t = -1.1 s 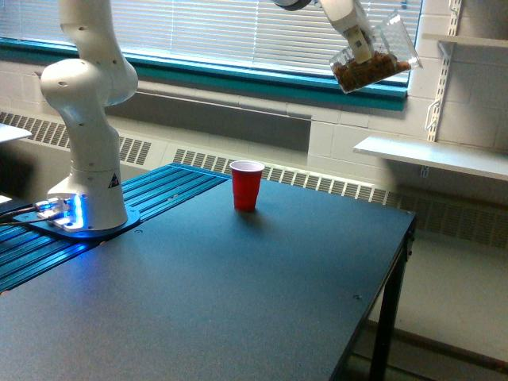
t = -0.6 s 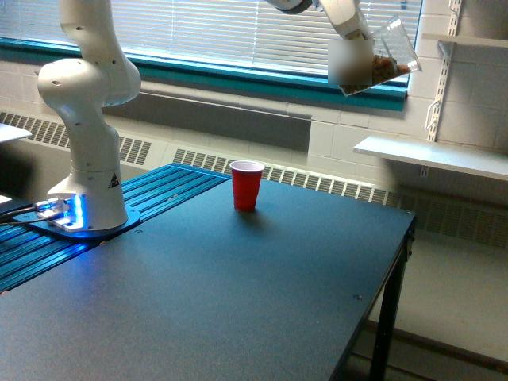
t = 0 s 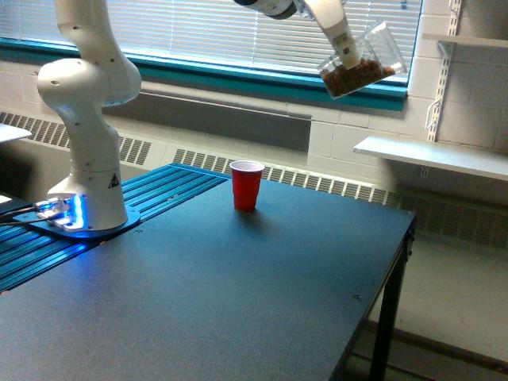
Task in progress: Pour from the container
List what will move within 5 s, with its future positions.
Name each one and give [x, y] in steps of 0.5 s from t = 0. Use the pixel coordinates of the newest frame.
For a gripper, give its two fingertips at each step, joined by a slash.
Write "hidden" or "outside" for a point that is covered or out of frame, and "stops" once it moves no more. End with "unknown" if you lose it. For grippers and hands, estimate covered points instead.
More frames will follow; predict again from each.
clear plastic cup: [363, 62] [343, 67] [325, 69] [310, 71] [301, 73] [297, 81] [295, 87] [286, 94] [274, 102] [264, 107] [258, 111]
brown nuts: [354, 78] [335, 83] [318, 86] [304, 88] [294, 89] [290, 95] [287, 99] [278, 107] [265, 114] [255, 118] [249, 122]
gripper: [355, 76]/[356, 77] [335, 81]/[335, 82] [319, 85]/[319, 85] [305, 84]/[304, 85] [297, 86]/[295, 87] [294, 93]/[292, 94] [294, 95]/[291, 96] [285, 104]/[282, 105] [271, 110]/[268, 111] [262, 115]/[259, 115] [257, 119]/[254, 119]

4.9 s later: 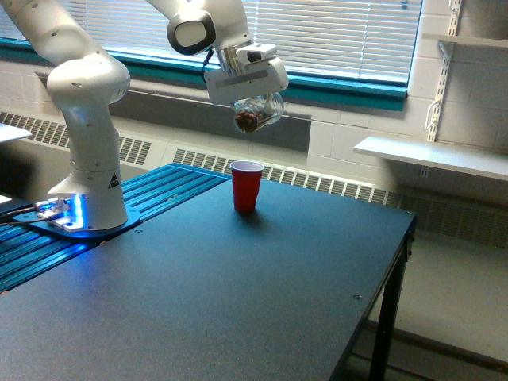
clear plastic cup: [260, 110] [254, 115] [249, 118] [243, 123] [241, 126] [242, 127] stops
brown nuts: [250, 121] [245, 125] [239, 127] [234, 132] [233, 136] [234, 138] [240, 147] [245, 157] hidden hidden hidden
gripper: [258, 118]/[255, 119] [253, 123]/[250, 123] [247, 125]/[244, 126] [242, 129]/[240, 129] [240, 133]/[237, 133] [241, 134]/[238, 134] stops

